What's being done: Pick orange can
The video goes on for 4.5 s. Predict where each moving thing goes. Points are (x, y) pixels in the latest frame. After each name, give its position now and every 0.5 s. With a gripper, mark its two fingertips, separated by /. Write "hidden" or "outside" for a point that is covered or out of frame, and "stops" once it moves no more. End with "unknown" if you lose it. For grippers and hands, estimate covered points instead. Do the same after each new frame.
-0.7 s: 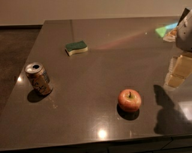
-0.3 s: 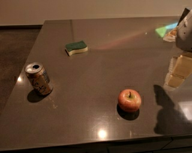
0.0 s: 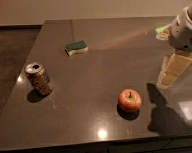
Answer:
robot gripper: (161, 87)/(157, 37) (137, 83)/(133, 36) (113, 83)/(113, 37) (91, 84)/(94, 40) (72, 88)/(77, 45) (56, 93)/(62, 50) (42, 96)/(50, 53) (34, 95)/(42, 57) (32, 88)/(39, 64) (32, 82)/(37, 66)

